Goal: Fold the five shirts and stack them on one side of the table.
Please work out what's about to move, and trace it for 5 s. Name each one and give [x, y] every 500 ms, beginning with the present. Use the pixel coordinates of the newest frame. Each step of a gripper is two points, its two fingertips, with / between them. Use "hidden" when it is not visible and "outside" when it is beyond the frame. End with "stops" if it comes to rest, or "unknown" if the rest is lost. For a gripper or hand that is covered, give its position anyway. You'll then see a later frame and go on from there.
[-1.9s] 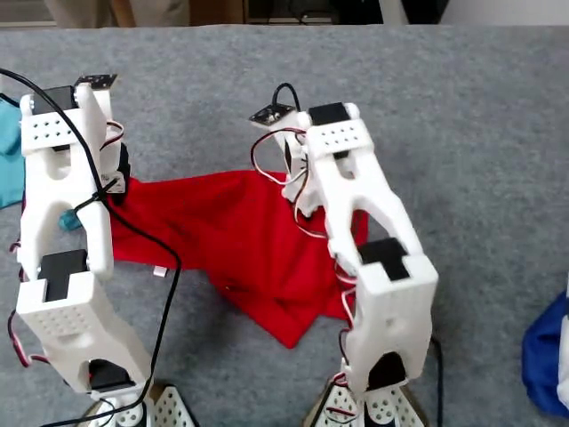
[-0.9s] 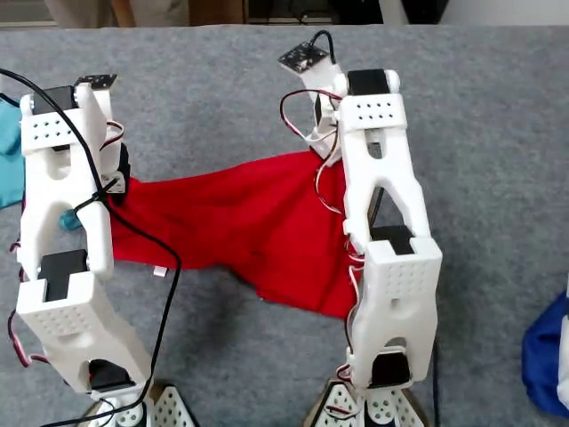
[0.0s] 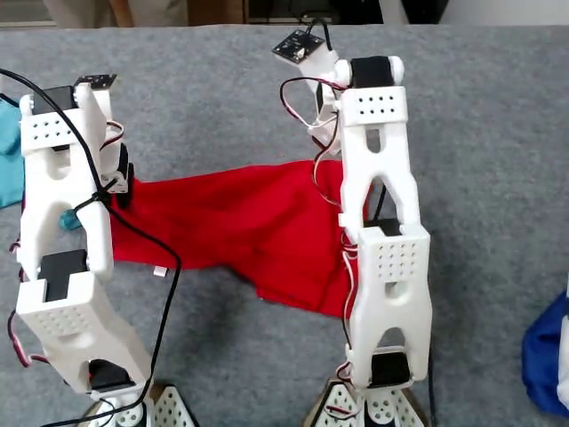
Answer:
red shirt: [248, 229] [248, 229] [248, 229] [250, 203] [251, 192] stops
left gripper: [116, 197]/[131, 196] [104, 192]/[127, 193] [118, 188]/[133, 186] [126, 163]/[140, 158] [127, 145]/[149, 137] [119, 155]/[141, 147] [111, 166]/[132, 159] [92, 228]/[116, 222] [76, 294]/[98, 288] [81, 300]/[102, 294] [81, 300]/[102, 294]
right gripper: [329, 157]/[349, 146] [319, 178]/[338, 165] [307, 188]/[325, 178] [321, 166]/[339, 157] [337, 155]/[357, 146] [343, 170]/[364, 158] [349, 188]/[370, 172] [332, 222]/[353, 203] [290, 224]/[307, 203] [270, 209]/[286, 190] [260, 224]/[275, 205]

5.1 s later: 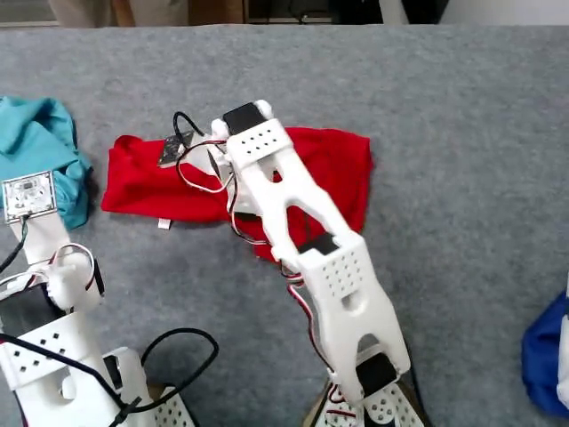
right gripper: [259, 226]/[273, 206] [267, 240]/[281, 221] [274, 231]/[288, 211] [266, 233]/[280, 214] [262, 238]/[274, 223] [261, 247]/[266, 241] [244, 272]/[250, 265] [259, 250]/[271, 233] [298, 189]/[315, 172] [314, 175]/[325, 165] [325, 166]/[332, 161]

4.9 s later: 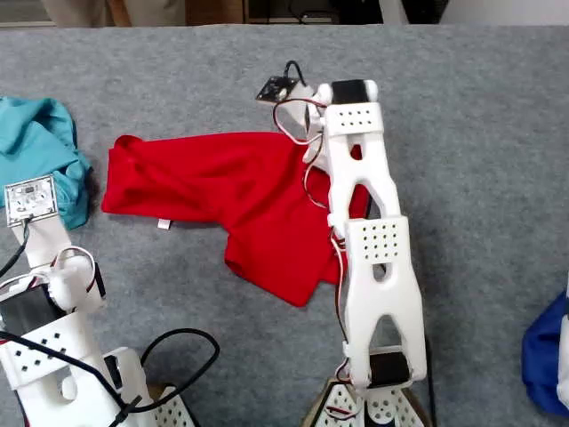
red shirt: [248, 200] [250, 197] [251, 190] [252, 187] [252, 189] stops
left gripper: [84, 303]/[105, 298] [84, 303]/[105, 298] [84, 303]/[105, 298] [84, 303]/[105, 298] [80, 282]/[102, 275] [100, 211]/[122, 203] [137, 172]/[155, 166] [141, 187]/[154, 185] [134, 200]/[146, 200] [140, 162]/[154, 159] [148, 150]/[162, 146]
right gripper: [322, 171]/[329, 165] [333, 154]/[339, 149] [335, 141]/[341, 136] [335, 137]/[345, 129] [335, 136]/[351, 123] [334, 145]/[353, 131] [319, 172]/[337, 159] [322, 173]/[338, 161] [338, 162]/[353, 152] [322, 153]/[339, 143] [296, 160]/[314, 149]

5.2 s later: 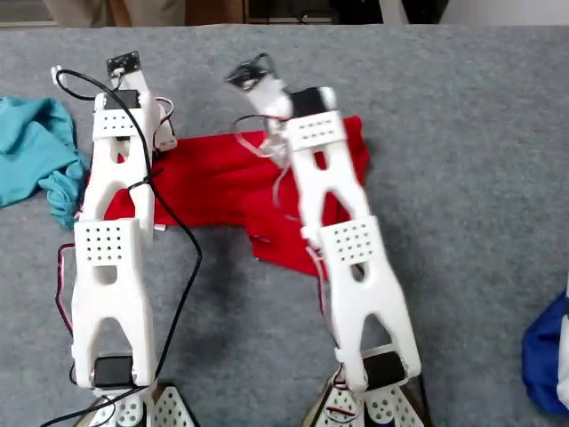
red shirt: [249, 190] [244, 186] [242, 183] stops
left gripper: [150, 159]/[163, 156] [147, 147]/[164, 141] [155, 134]/[175, 126] [147, 190]/[161, 189] [140, 193]/[154, 193] [137, 159]/[153, 154] [148, 133]/[168, 125] [138, 136]/[159, 128] [133, 130]/[155, 121] [97, 164]/[119, 156] [61, 198]/[84, 190]
right gripper: [288, 166]/[306, 155] [311, 155]/[329, 143] [296, 149]/[314, 136] [275, 164]/[293, 151] [324, 165]/[341, 153] [320, 156]/[337, 144] [286, 170]/[304, 157] [340, 173]/[358, 162] [318, 162]/[336, 149] [306, 221]/[321, 204] [293, 280]/[306, 259]

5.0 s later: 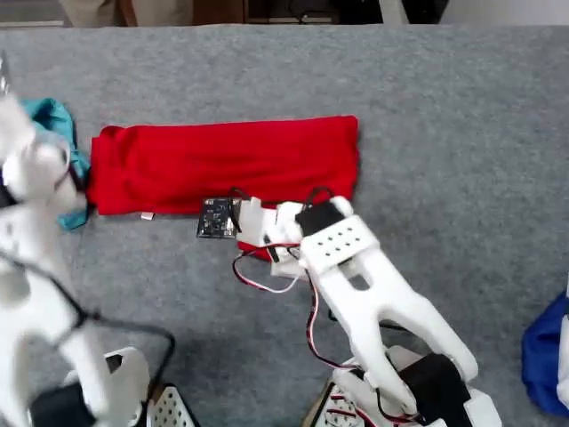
red shirt: [238, 182] [238, 182] [238, 183] [237, 184] [233, 178] [228, 170] [226, 166] [227, 168] stops
left gripper: [61, 198]/[84, 190] [59, 250]/[80, 240] [57, 280]/[77, 270] [57, 280]/[77, 270] [57, 280]/[77, 270] [57, 281]/[78, 270] [58, 283]/[79, 272] [59, 284]/[80, 273] [60, 285]/[80, 274] [62, 288]/[83, 278] [65, 292]/[86, 283]
right gripper: [293, 280]/[306, 259] [287, 277]/[299, 259] [284, 274]/[293, 261] [287, 259]/[293, 253] [298, 218]/[305, 212] [310, 173]/[316, 167] [307, 154]/[313, 148] [305, 159]/[314, 147] [303, 169]/[316, 151] [302, 197]/[315, 178] [301, 225]/[314, 205]

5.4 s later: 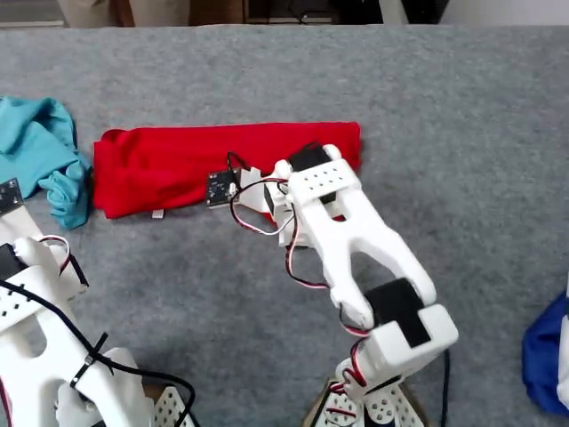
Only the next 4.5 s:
left gripper: [68, 295]/[88, 286] [68, 295]/[88, 286] [68, 295]/[88, 286] [68, 295]/[88, 286] [68, 295]/[88, 286] [76, 266]/[97, 258] [86, 229]/[109, 223] [96, 192]/[120, 188] [98, 183]/[117, 181] [99, 180]/[110, 179]
right gripper: [300, 247]/[313, 227] [305, 230]/[312, 222] [302, 197]/[309, 190] [302, 164]/[308, 158] [300, 161]/[310, 148] [319, 172]/[333, 156] [343, 185]/[360, 167] [368, 198]/[388, 177] [373, 200]/[393, 180] [373, 200]/[393, 180]

